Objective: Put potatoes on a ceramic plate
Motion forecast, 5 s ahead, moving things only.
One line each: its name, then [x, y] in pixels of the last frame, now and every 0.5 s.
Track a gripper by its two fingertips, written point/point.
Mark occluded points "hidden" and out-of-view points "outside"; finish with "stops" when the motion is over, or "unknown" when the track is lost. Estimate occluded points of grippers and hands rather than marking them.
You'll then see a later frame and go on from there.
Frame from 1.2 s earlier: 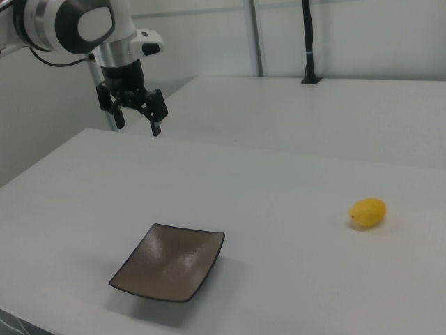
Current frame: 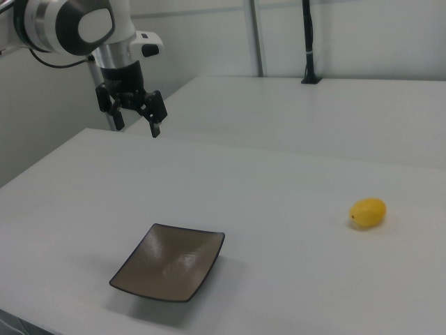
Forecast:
yellow potato: [368, 212] [368, 212] [368, 212] [368, 212] [368, 212] [368, 212] [368, 212] [368, 211] [368, 209] [339, 201] [286, 187]
gripper: [156, 136]/[123, 130] [176, 129]/[144, 122] [241, 122]/[215, 112] [301, 131]/[277, 117] [341, 157]/[318, 142] [364, 188]/[341, 172] [369, 205]/[346, 188] [375, 214]/[352, 197] [375, 220]/[355, 205] [375, 212]/[360, 200] [330, 181]/[313, 173]

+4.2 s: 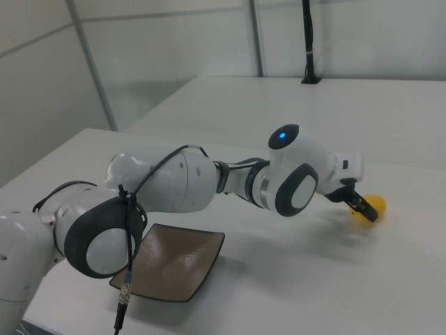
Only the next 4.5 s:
yellow potato: [368, 209] [315, 194] [262, 180] [214, 187] [183, 222] [169, 252] [167, 265] [166, 264] [166, 261] [166, 260]
gripper: [374, 219]/[359, 207] [365, 197]/[349, 186] [289, 173]/[271, 168] [221, 189]/[200, 186] [191, 233]/[168, 230] [181, 257]/[158, 255] [185, 254]/[152, 251] [177, 196]/[146, 192] [163, 144]/[134, 139] [162, 141]/[133, 136]

